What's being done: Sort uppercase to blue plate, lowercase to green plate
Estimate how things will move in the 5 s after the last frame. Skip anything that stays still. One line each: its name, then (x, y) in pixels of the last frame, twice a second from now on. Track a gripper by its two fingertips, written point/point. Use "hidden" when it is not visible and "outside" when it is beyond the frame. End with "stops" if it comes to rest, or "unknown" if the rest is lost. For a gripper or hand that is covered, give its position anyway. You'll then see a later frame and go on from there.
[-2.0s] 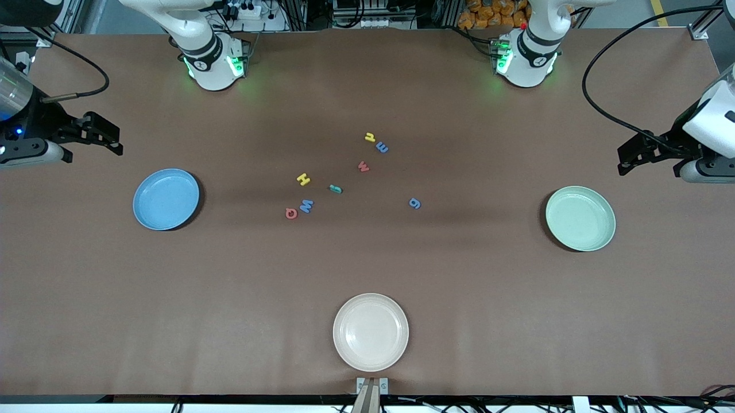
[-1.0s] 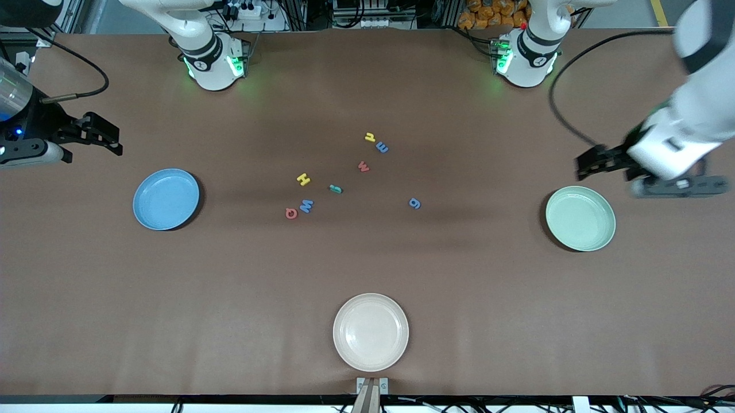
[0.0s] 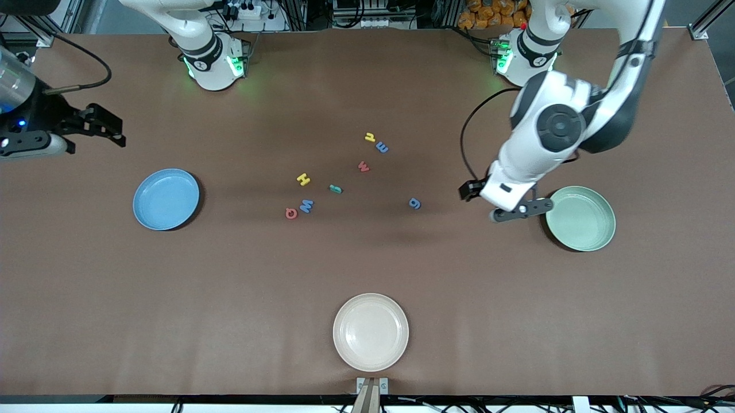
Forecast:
robot's left gripper: (468, 199)/(502, 192) (441, 210)/(470, 200) (414, 210)/(437, 199) (408, 212)/(428, 199) (410, 213)/(427, 199) (411, 212)/(425, 199) (410, 214)/(422, 200) (409, 214)/(420, 201) (412, 213)/(416, 207) (440, 223)/(445, 216) (508, 222)/(515, 218)
robot's right gripper: (79, 150)/(124, 143) (123, 135)/(168, 132) (173, 126)/(217, 128) (231, 147)/(269, 152) (275, 169)/(309, 175) (301, 184)/(332, 191) (319, 189)/(347, 194) (314, 188)/(342, 194) (323, 184)/(346, 190) (326, 187)/(348, 193) (325, 191)/(345, 196)

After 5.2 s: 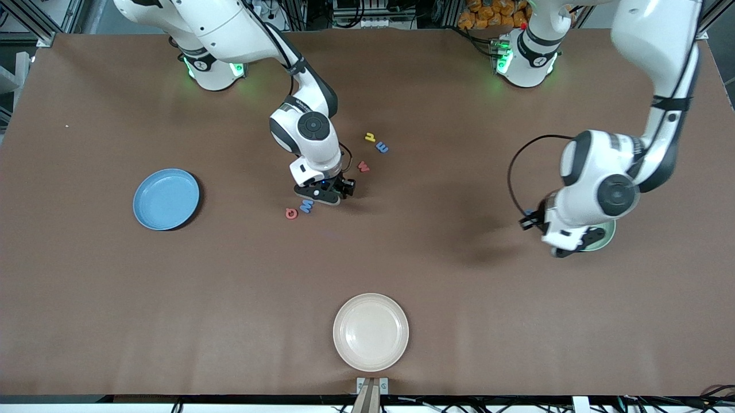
blue letter g: hidden (560, 207) (579, 203) (563, 203) hidden (563, 203) stops
robot's left gripper: (529, 221)/(536, 217) (569, 208)/(577, 206) (579, 206)/(591, 204) (561, 210)/(590, 203) (507, 204)/(536, 189) (466, 191)/(495, 174) (418, 183)/(443, 163) (380, 179)/(402, 159) (357, 185)/(377, 165) (352, 178)/(370, 160) (354, 178)/(370, 163)
robot's right gripper: (325, 191)/(345, 196) (327, 192)/(344, 197) (329, 193)/(340, 196) (329, 193)/(340, 196) (328, 196)/(339, 199) (315, 205)/(327, 207) (284, 218)/(297, 217) (237, 237)/(249, 231) (188, 241)/(200, 234) (160, 224)/(170, 216) (159, 204)/(168, 196)

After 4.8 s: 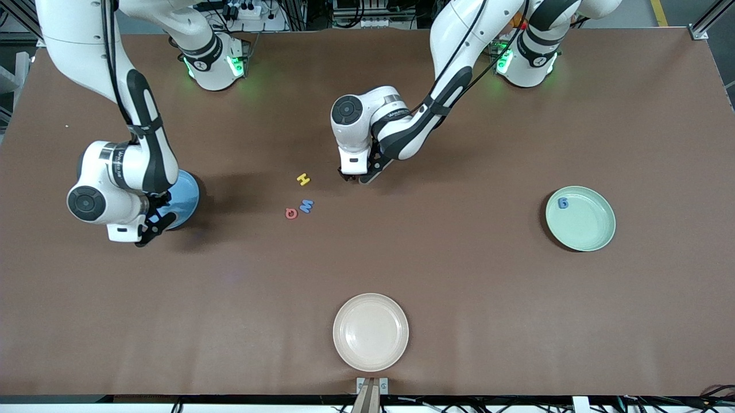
robot's left gripper: (353, 177)/(370, 161) (353, 178)/(368, 164) (353, 177)/(364, 167) (356, 179)/(362, 173) (395, 210)/(402, 205) (459, 241)/(467, 236) (518, 245)/(528, 243) (560, 240)/(569, 240) (570, 226)/(580, 225) (562, 225)/(590, 223) (557, 219)/(593, 218)
robot's right gripper: (157, 211)/(166, 203) (161, 202)/(172, 192) (154, 206)/(176, 188) (150, 212)/(173, 195) (144, 213)/(172, 198) (137, 222)/(168, 206) (133, 217)/(168, 203) (160, 203)/(198, 191) (189, 198)/(227, 189) (225, 200)/(260, 194) (261, 188)/(291, 182)

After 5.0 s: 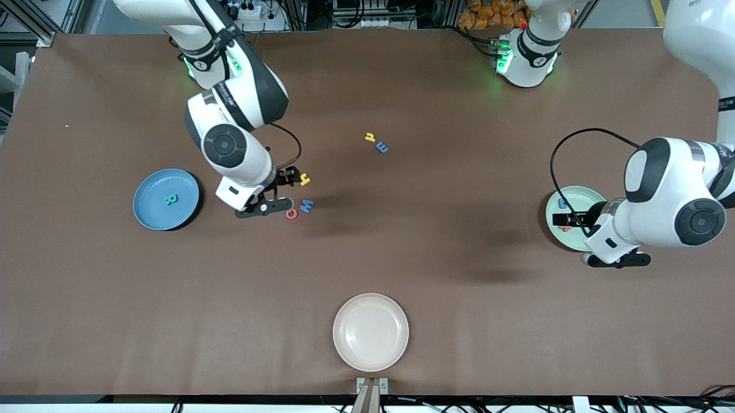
robot's left gripper: (558, 219)/(593, 218) (549, 218)/(585, 217) (503, 203)/(537, 202) (454, 185)/(486, 179) (414, 171)/(442, 160) (394, 167)/(416, 154) (381, 159)/(400, 146) (374, 155)/(391, 142) (373, 152)/(389, 140) stops
robot's right gripper: (259, 189)/(290, 183) (275, 185)/(303, 178) (286, 180)/(312, 172) (290, 182)/(314, 175) (297, 181)/(316, 175) (298, 182)/(316, 177) (302, 182)/(311, 179) (294, 184)/(304, 181) (265, 196)/(275, 192) (219, 214)/(230, 209) (172, 216)/(182, 209)

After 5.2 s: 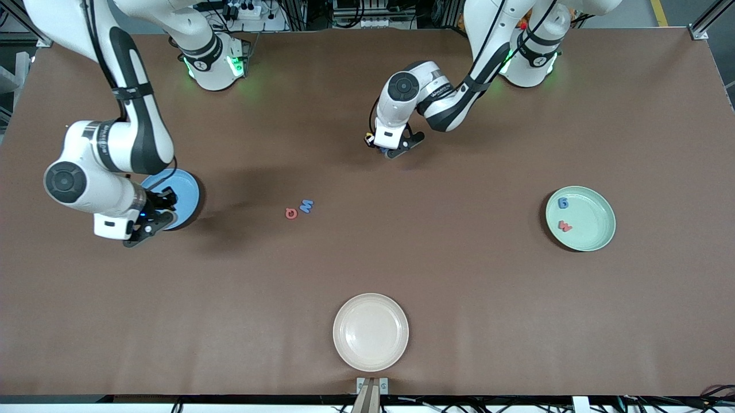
blue letter m: hidden hidden (401, 175) (453, 211) (506, 212) (560, 213) (575, 214) (571, 214) hidden (571, 215) (571, 215)
robot's left gripper: (376, 146)/(383, 141) (376, 147)/(382, 143) (388, 171)/(394, 167) (444, 208)/(451, 204) (514, 216)/(523, 214) (570, 210)/(579, 211) (575, 200)/(585, 202) (562, 200)/(592, 203) (492, 198)/(523, 192) (446, 183)/(472, 166) (404, 163)/(424, 141)
robot's right gripper: (162, 215)/(172, 208) (139, 206)/(149, 200) (136, 198)/(145, 192) (137, 198)/(148, 190) (130, 202)/(151, 189) (122, 202)/(146, 190) (102, 197)/(132, 186) (79, 185)/(120, 176) (99, 167)/(143, 160) (159, 146)/(204, 140) (216, 159)/(258, 154)

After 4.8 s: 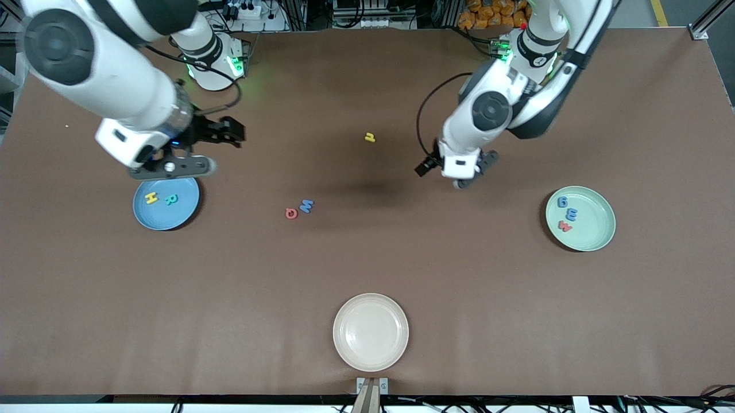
robot's left gripper: (422, 171)/(444, 150) (394, 155)/(412, 134) (381, 145)/(396, 124) (371, 140)/(384, 119) (372, 144)/(383, 122) (367, 145)/(376, 126) (366, 144)/(374, 126) (365, 143)/(372, 126) (364, 142)/(370, 129) (364, 140)/(367, 134) (370, 161)/(373, 154)
robot's right gripper: (194, 148)/(238, 143) (236, 176)/(276, 171) (267, 192)/(302, 186) (276, 199)/(308, 195) (281, 199)/(310, 206) (296, 198)/(321, 208) (300, 200)/(321, 208) (301, 203)/(318, 210) (301, 207)/(311, 210) (297, 208)/(307, 211) (286, 209)/(297, 211)

